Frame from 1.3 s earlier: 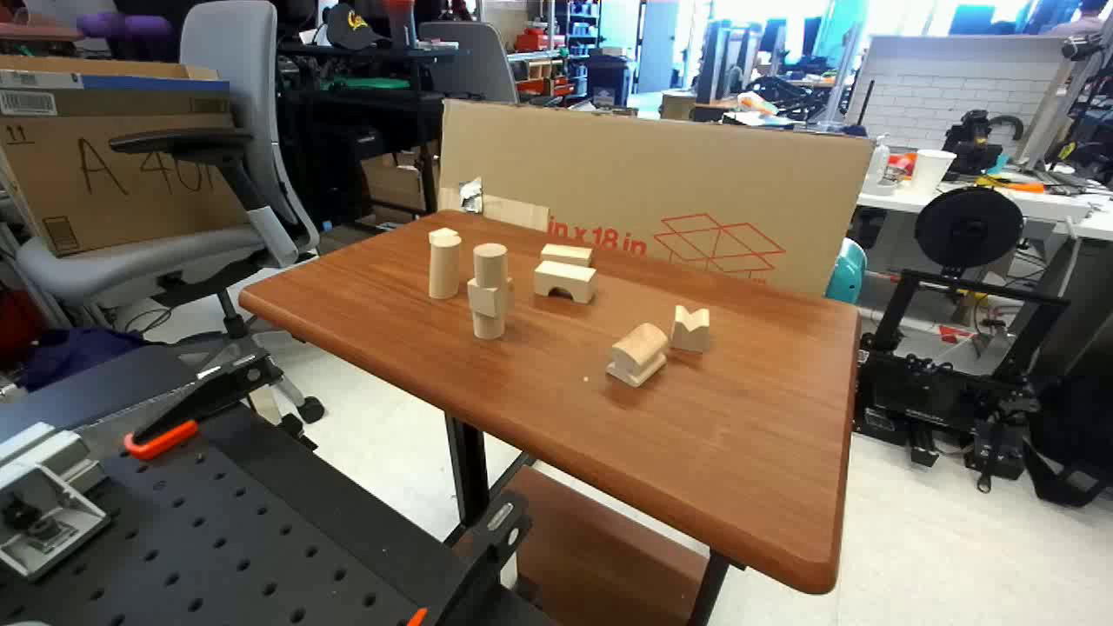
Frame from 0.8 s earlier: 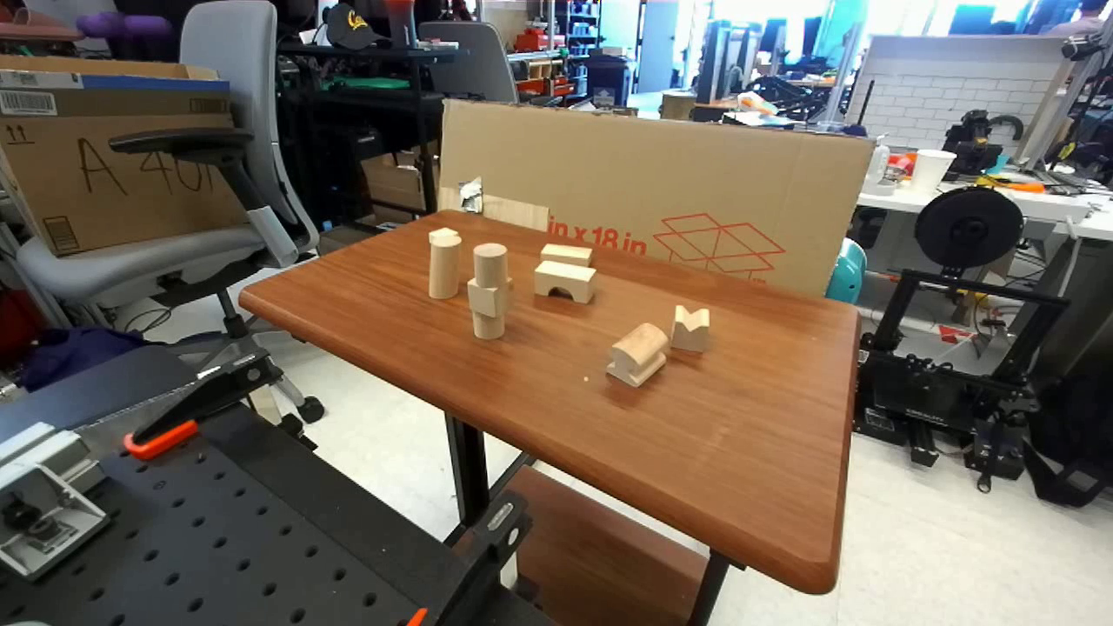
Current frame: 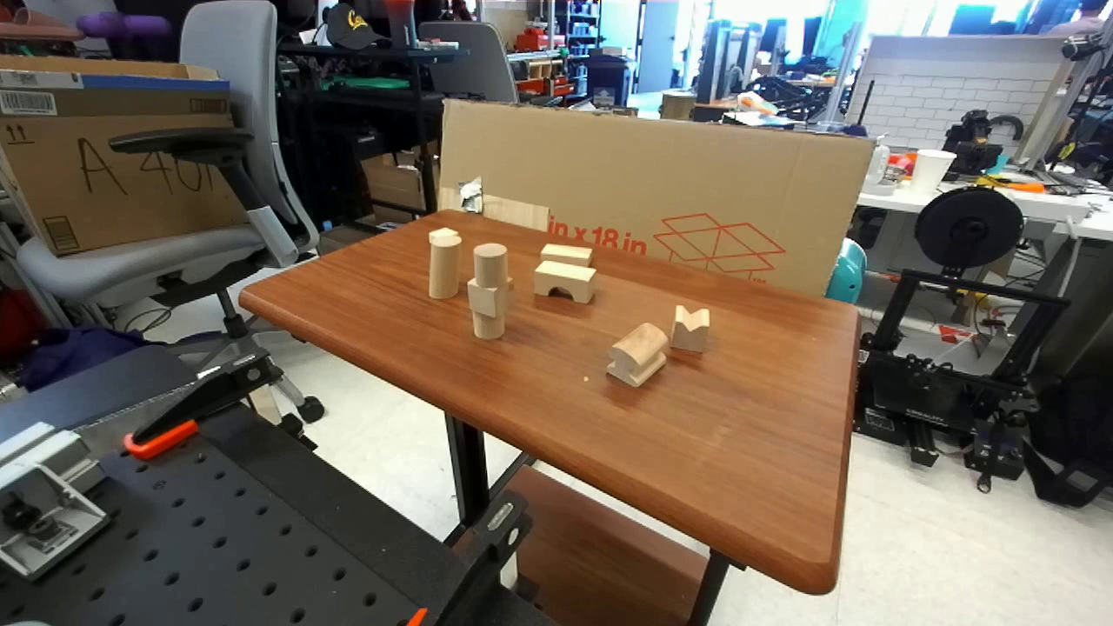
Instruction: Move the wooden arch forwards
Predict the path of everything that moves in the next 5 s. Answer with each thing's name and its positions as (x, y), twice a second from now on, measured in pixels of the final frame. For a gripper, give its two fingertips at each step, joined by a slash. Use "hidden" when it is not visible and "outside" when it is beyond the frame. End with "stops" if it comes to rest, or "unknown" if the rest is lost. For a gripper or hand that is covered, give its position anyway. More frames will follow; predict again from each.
wooden arch block: (563, 282) (563, 282) (563, 282) (563, 282) (563, 282) (563, 282) (565, 280) (568, 254) (563, 224) stops
gripper: outside (609, 62)/(494, 52) (598, 151)/(507, 139) (601, 219)/(518, 206) (599, 251)/(520, 242) (603, 272)/(527, 263) (594, 296)/(536, 287) (592, 269)/(540, 262) (588, 228)/(537, 224) stops

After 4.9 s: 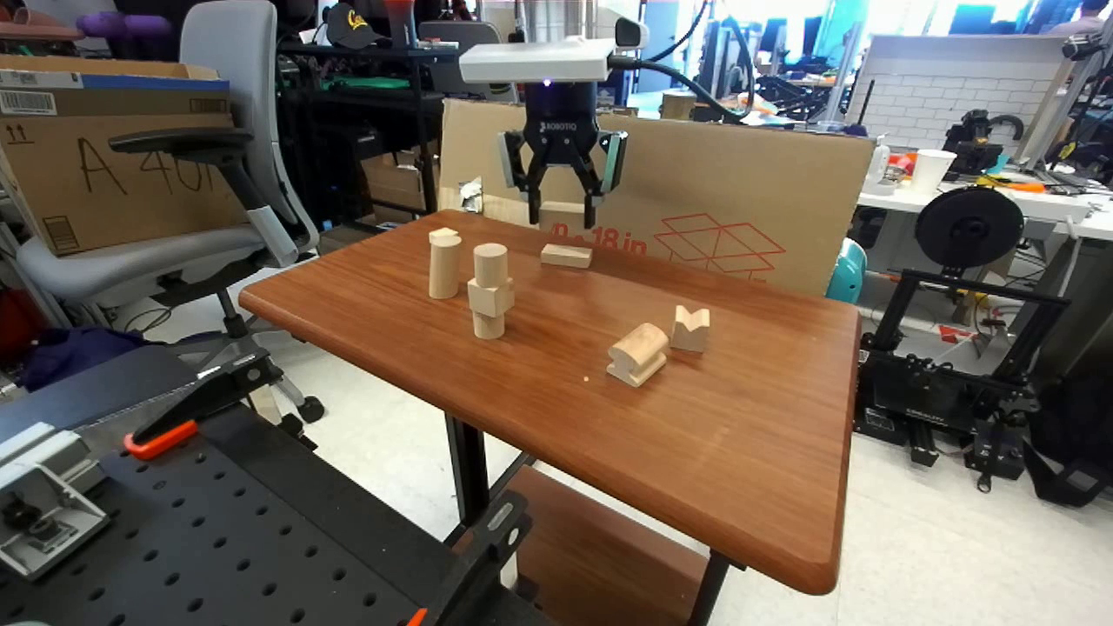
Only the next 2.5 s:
gripper: (587, 229)/(539, 225) (585, 238)/(538, 234) (586, 246)/(539, 242) (593, 249)/(540, 243) (597, 231)/(531, 225) (621, 153)/(543, 152)

